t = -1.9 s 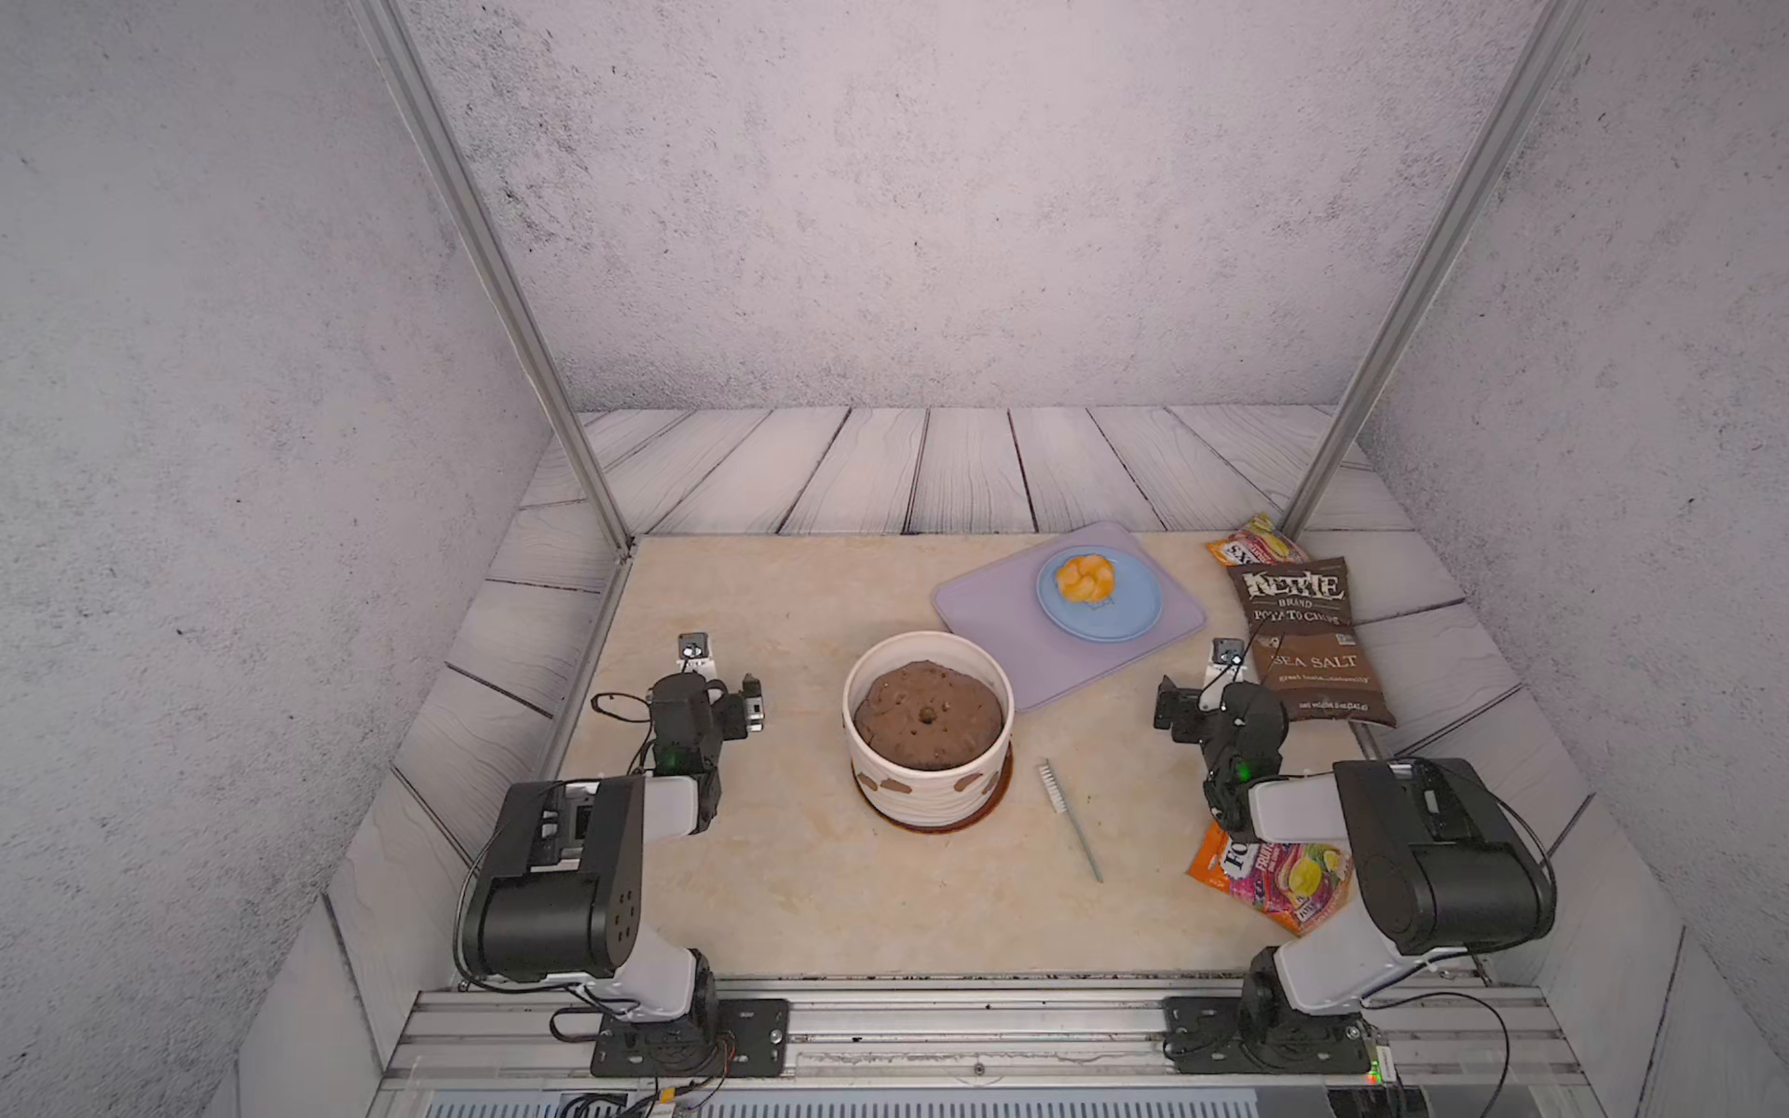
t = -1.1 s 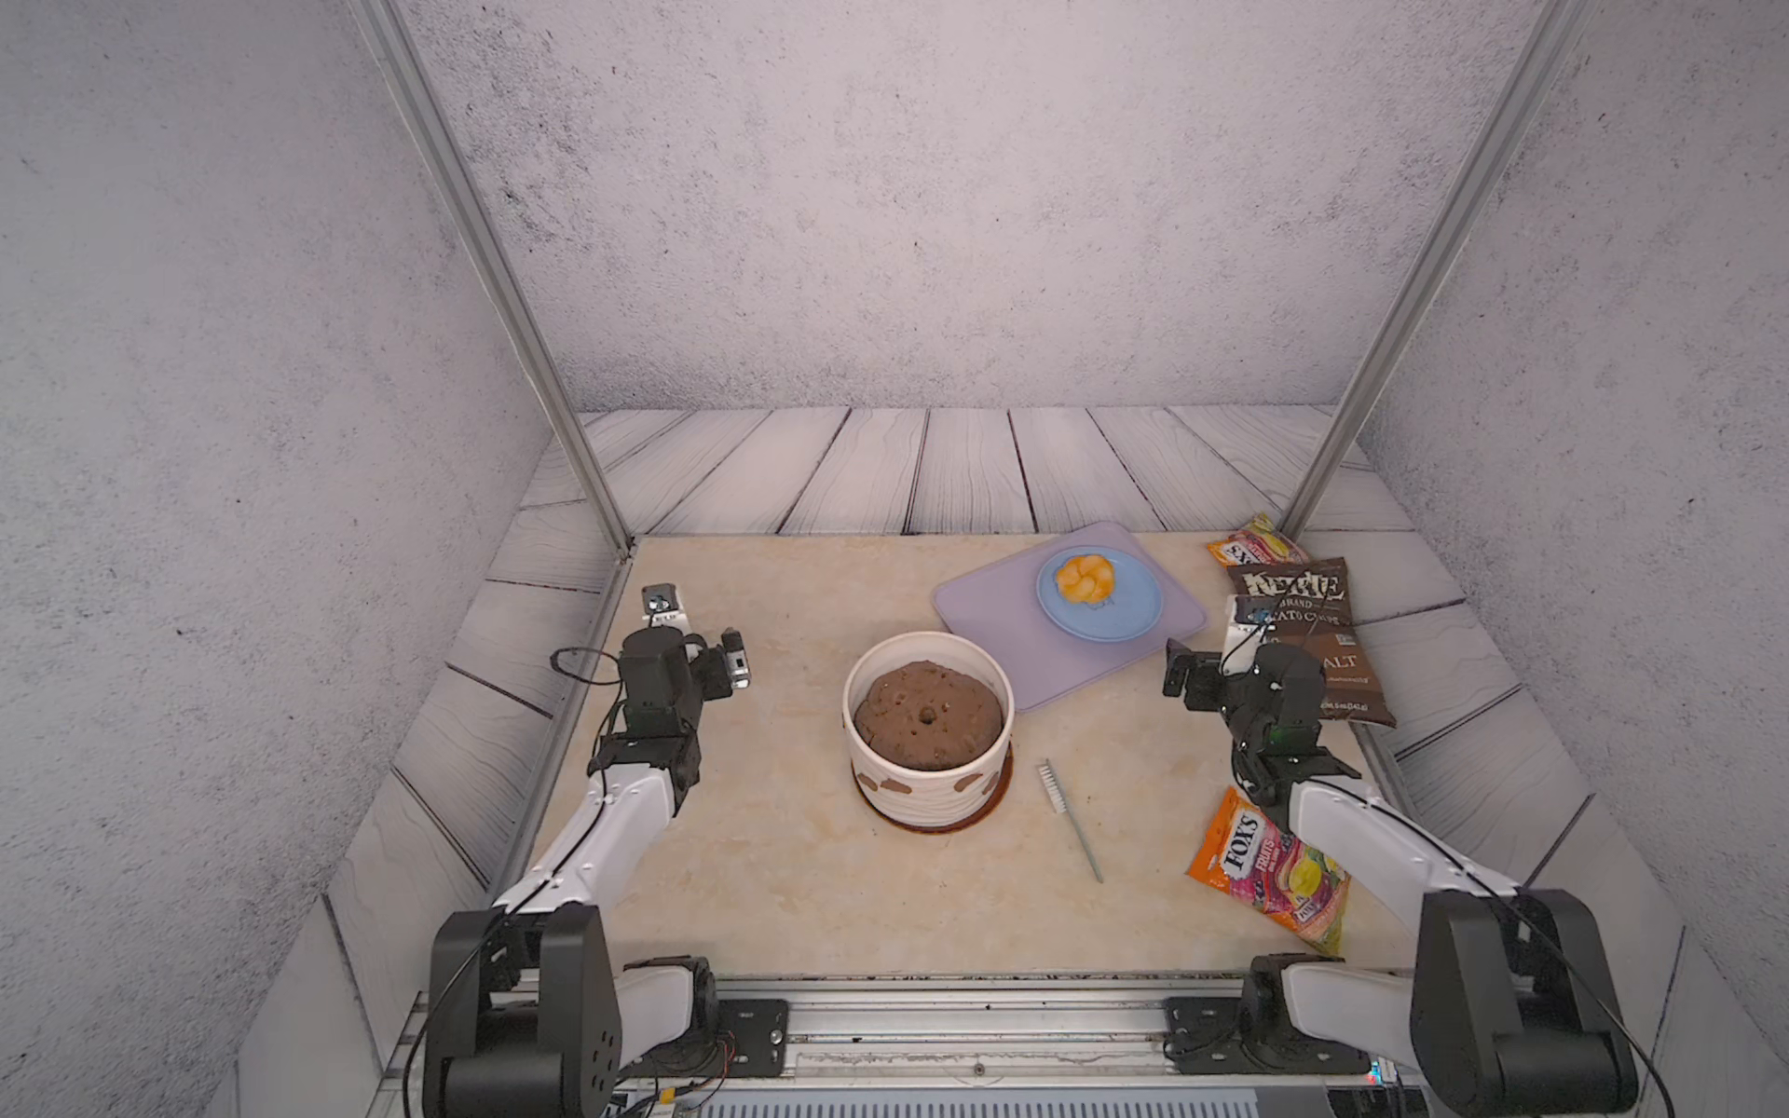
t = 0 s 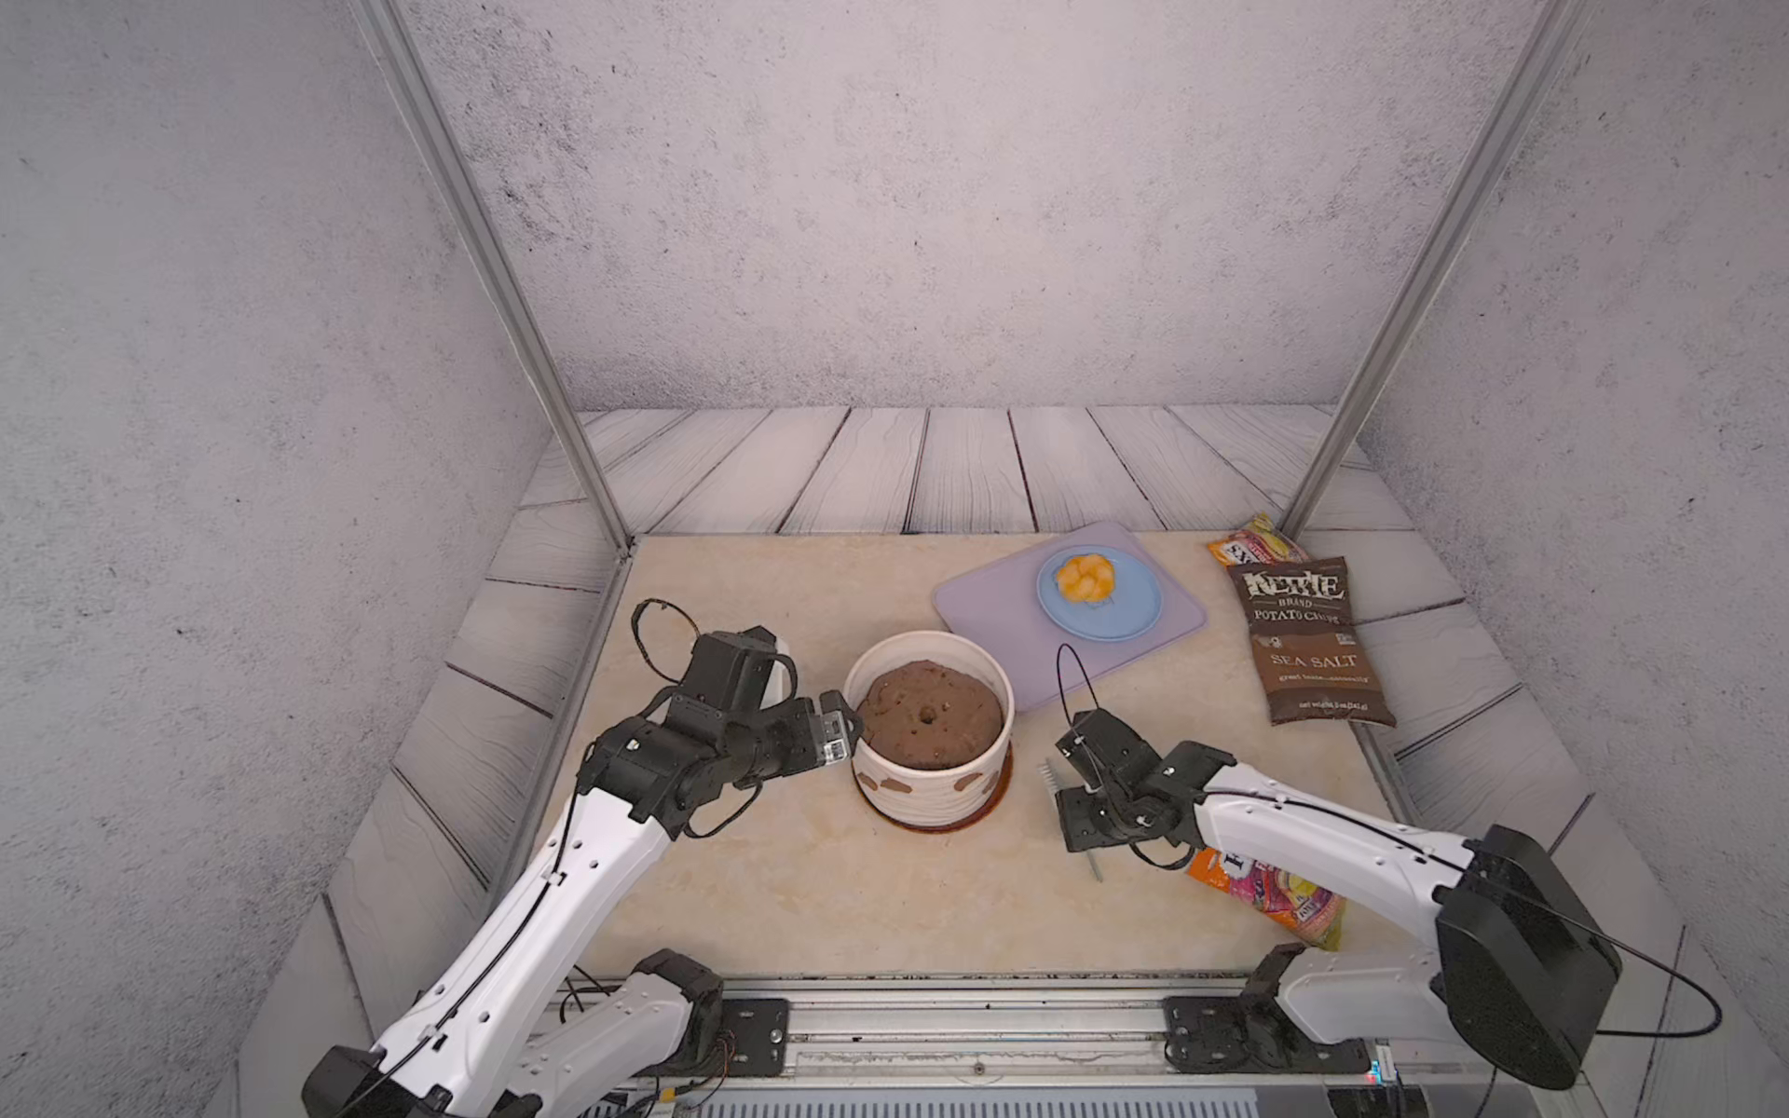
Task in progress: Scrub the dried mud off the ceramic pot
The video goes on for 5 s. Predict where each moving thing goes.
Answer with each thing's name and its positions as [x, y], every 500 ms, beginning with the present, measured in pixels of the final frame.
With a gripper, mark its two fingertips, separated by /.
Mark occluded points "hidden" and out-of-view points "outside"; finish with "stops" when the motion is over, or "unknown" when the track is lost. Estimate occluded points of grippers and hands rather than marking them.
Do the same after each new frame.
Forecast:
light blue scrub brush: [1068, 816] [1068, 816] [1061, 761] [1055, 706] [1041, 667] [1016, 650] [992, 632] [989, 622] [988, 626] [981, 612] [964, 615]
robot's left gripper: [791, 747]/[860, 726] [804, 743]/[875, 721] [815, 742]/[884, 722] [845, 704]/[904, 675] [897, 641]/[950, 611] [932, 616]/[976, 589] [954, 582]/[979, 562] [981, 579]/[994, 566] [990, 565]/[994, 559] [976, 550]/[979, 545] [913, 537]/[917, 527]
robot's right gripper: [1064, 823]/[1110, 816] [1069, 822]/[1087, 819] [1078, 819]/[1079, 819] [1083, 729]/[1085, 729] [1014, 671]/[1015, 670] [977, 668]/[979, 668] [969, 635]/[969, 635] [969, 630]/[969, 631] [971, 633]/[971, 633] [969, 636]/[974, 641] [989, 636]/[1006, 652]

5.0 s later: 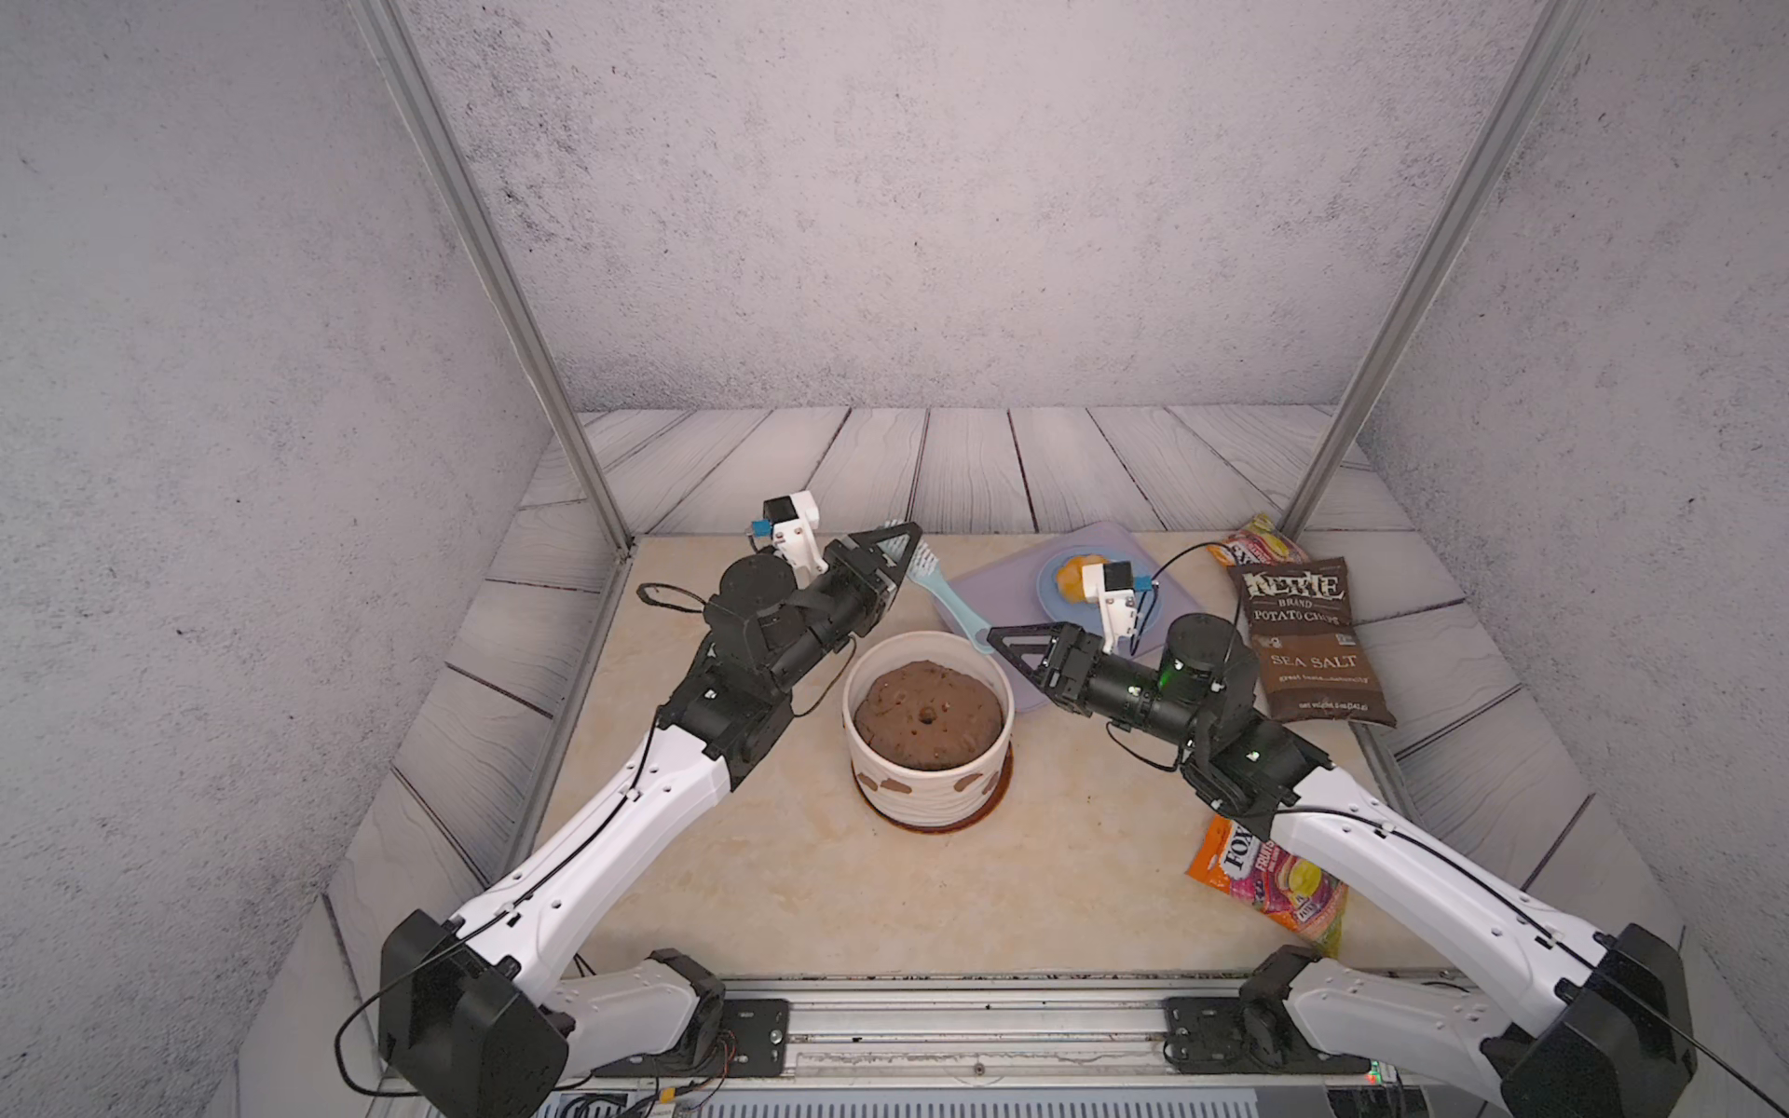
light blue scrub brush: [964, 615] [962, 623] [957, 633] [952, 643] [948, 652] [948, 656] [948, 660] [952, 658] [965, 645] [976, 684] [987, 736]
robot's left gripper: [913, 537]/[917, 527] [906, 554]/[908, 544] [896, 575]/[900, 564] [883, 588]/[887, 574] [887, 617]/[891, 602] [885, 632]/[889, 616] [889, 634]/[893, 618] [889, 637]/[894, 618] [852, 650]/[885, 589] [801, 692]/[850, 663] [833, 734]/[863, 715]
robot's right gripper: [989, 636]/[1006, 652] [972, 610]/[982, 629] [970, 628]/[996, 622] [979, 705]/[1007, 640] [940, 681]/[951, 648] [930, 668]/[937, 647] [921, 667]/[926, 652] [917, 659]/[919, 656] [940, 653]/[941, 650] [1023, 698]/[1025, 695] [1009, 779]/[1009, 776]

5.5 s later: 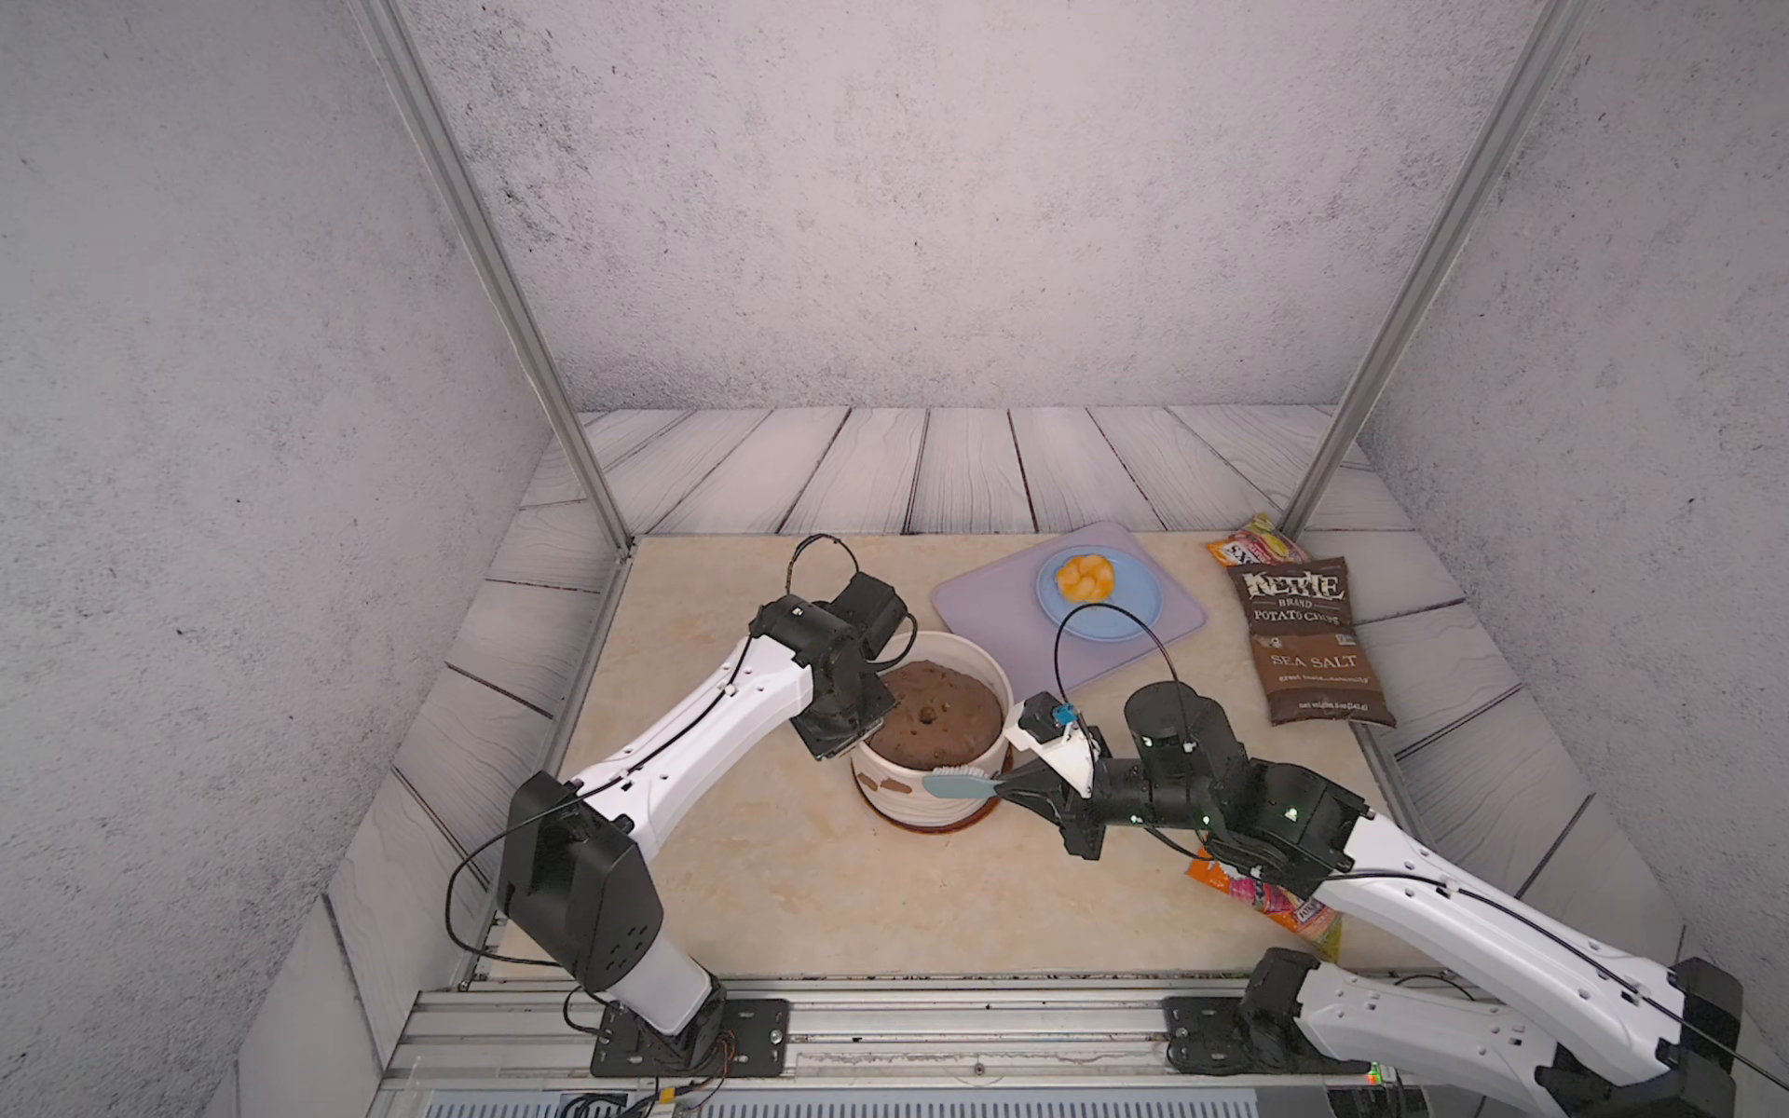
light blue scrub brush: [998, 788] [984, 791] [964, 780] [950, 791] [961, 817] [966, 836] [967, 825] [975, 793] [992, 810] [976, 805] [967, 804]
small oval mud piece: [894, 785] [894, 785] [894, 785] hidden hidden [905, 833] [899, 866] stops
long mud piece: hidden [967, 783] hidden hidden hidden hidden hidden hidden hidden hidden [967, 880]
robot's left gripper: [852, 743]/[862, 736] [851, 742]/[861, 736] [851, 742]/[860, 736] [852, 742]/[860, 736] [852, 742]/[861, 736] [850, 740]/[859, 735] [844, 726]/[853, 724] [846, 714]/[854, 713] [850, 706]/[859, 706] [854, 698]/[863, 699] [860, 683]/[868, 686]
robot's right gripper: [996, 791]/[998, 788] [984, 797]/[985, 794] [962, 780]/[964, 778] [945, 790]/[946, 788] [936, 803]/[937, 801] [965, 843]/[966, 841] [967, 814]/[968, 812] [978, 792]/[980, 789] [997, 820]/[997, 818] [990, 843]/[991, 841] [962, 807]/[963, 805]

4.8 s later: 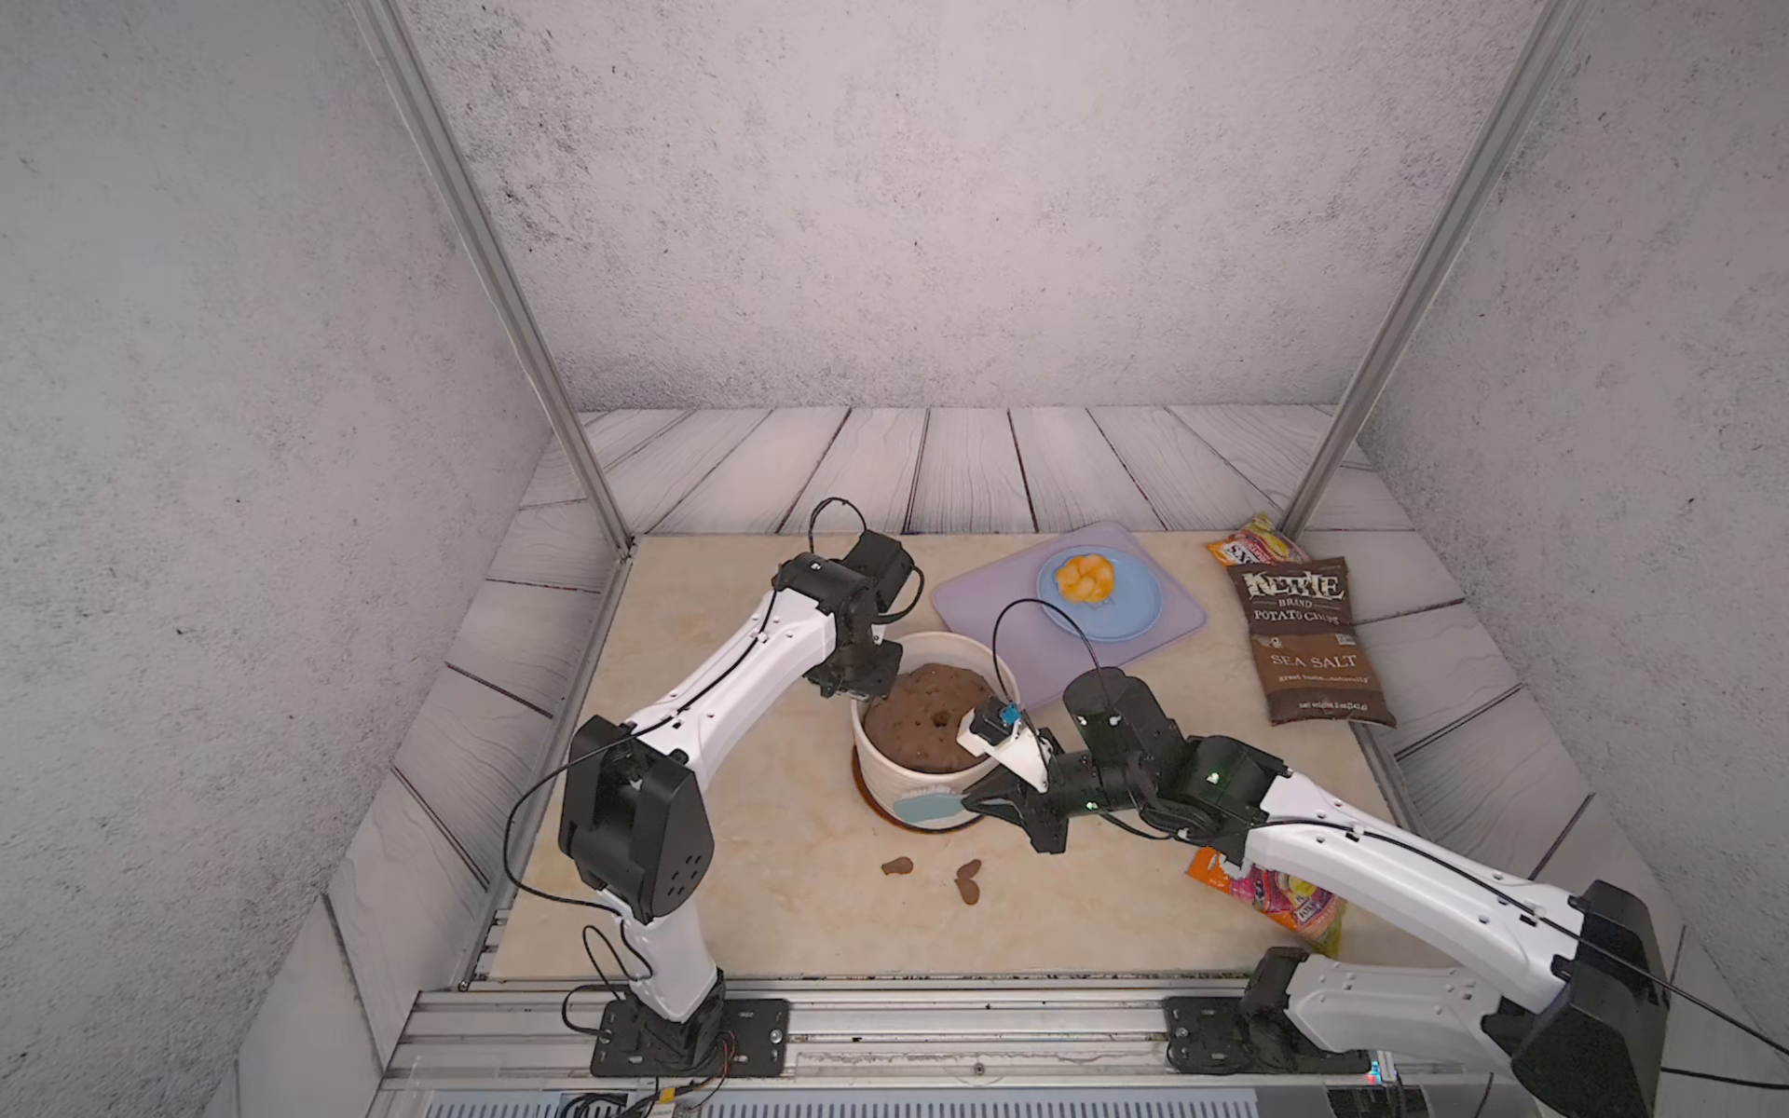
light blue scrub brush: [967, 802] [967, 808] [971, 810] [973, 808] [973, 808] [976, 810] [976, 807] [976, 805] [989, 819] [1006, 840] [992, 812]
robot's left gripper: [859, 689]/[867, 691] [860, 678]/[868, 681] [842, 675]/[886, 679] [841, 726]/[887, 694] [875, 766]/[901, 742] [877, 771]/[885, 763] [866, 758]/[874, 753] [860, 740]/[869, 737] [858, 729]/[867, 727] [858, 722]/[867, 721] [860, 696]/[869, 698]
robot's right gripper: [964, 806]/[965, 803] [965, 811]/[965, 808] [967, 812]/[967, 810] [971, 809]/[971, 807] [971, 809]/[971, 807] [975, 810]/[976, 808] [972, 807]/[973, 804] [972, 806]/[973, 804] [983, 825]/[984, 822] [1002, 847]/[1003, 845] [985, 812]/[986, 809]

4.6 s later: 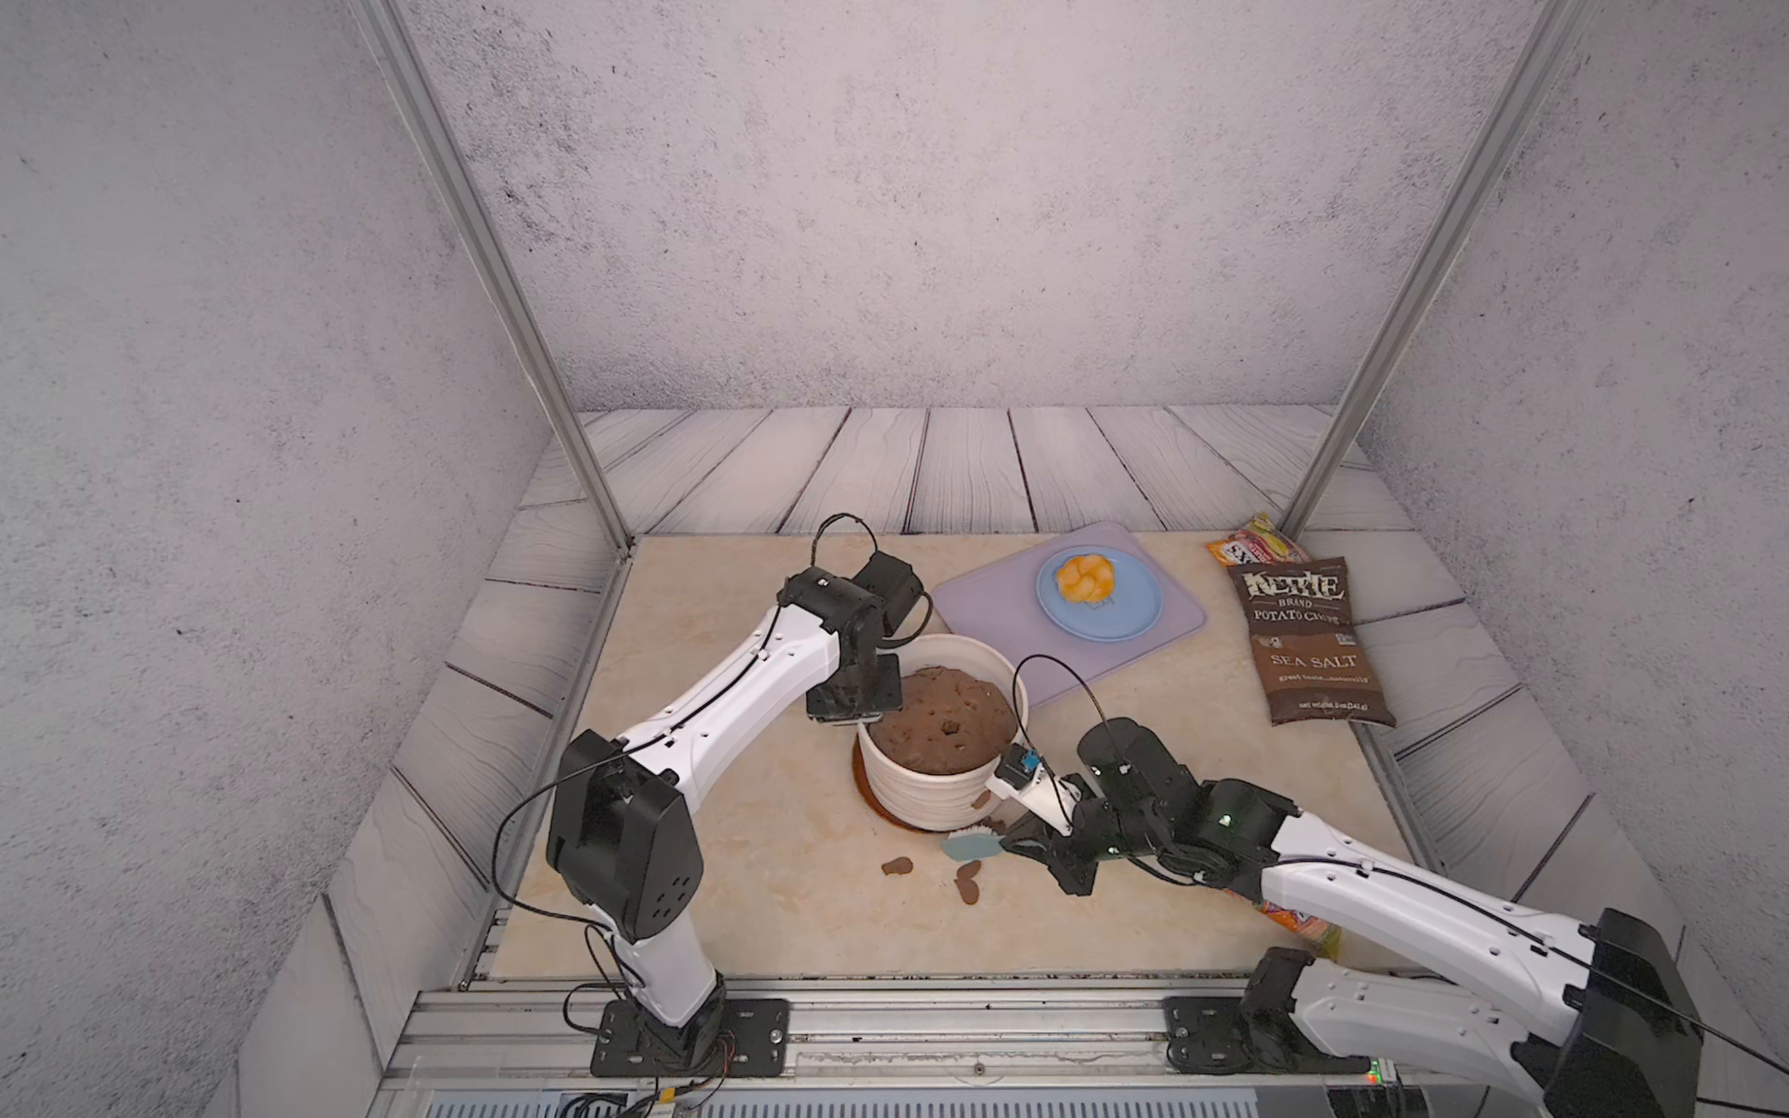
light blue scrub brush: [1009, 844] [988, 804] [986, 808] [1004, 831] [992, 818] [990, 816] [1006, 838] [1001, 830] [992, 822] stops
robot's left gripper: [857, 719]/[866, 718] [860, 694]/[869, 696] [863, 690]/[871, 692] [863, 689]/[871, 691] [862, 688]/[870, 690] [864, 688]/[872, 690] [864, 687]/[872, 690] [847, 684]/[892, 693] [835, 743]/[884, 707] [869, 779]/[901, 746] [887, 780]/[897, 770]
robot's right gripper: [1003, 845]/[1004, 843] [981, 804]/[981, 802] [986, 810]/[986, 808] [1000, 840]/[1001, 838] [989, 815]/[990, 812] [982, 814]/[982, 812] [998, 844]/[998, 841] [996, 833]/[997, 830] stops

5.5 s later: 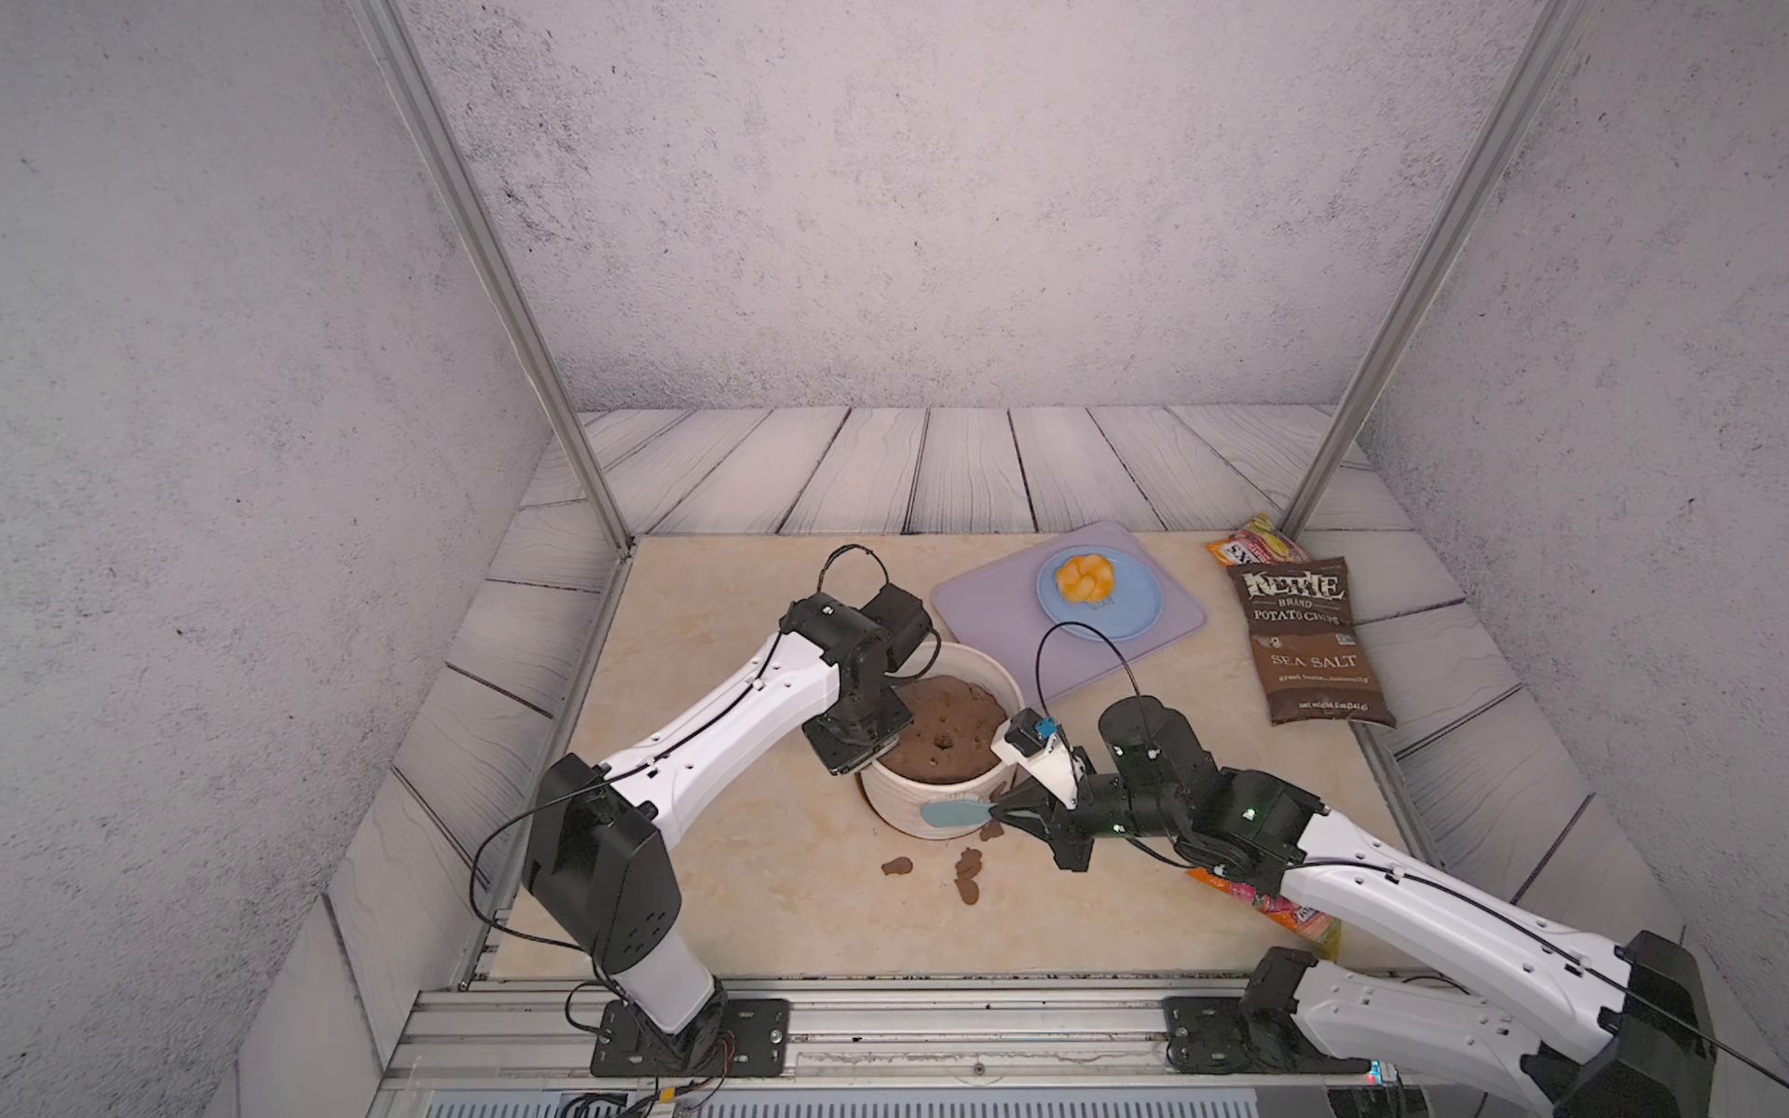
light blue scrub brush: [992, 813] [990, 816] [1002, 835] [1011, 845] [1009, 839] [1006, 833] stops
robot's left gripper: [863, 764]/[871, 758] [853, 745]/[862, 742] [856, 739]/[865, 736] [857, 725]/[867, 724] [864, 716]/[873, 716] [865, 716]/[873, 716] [867, 711]/[877, 712] [861, 697]/[871, 700] [861, 685]/[870, 690] [850, 673]/[889, 691] [837, 696]/[895, 683]
robot's right gripper: [992, 812]/[993, 810] [988, 810]/[988, 808] [996, 838]/[997, 836] [1000, 833]/[1000, 830] [994, 805]/[995, 803] [1004, 833]/[1005, 830] [1015, 856]/[1015, 853] [1010, 843]/[1010, 840] [998, 838]/[998, 836] [994, 825]/[994, 823] [998, 818]/[999, 815]

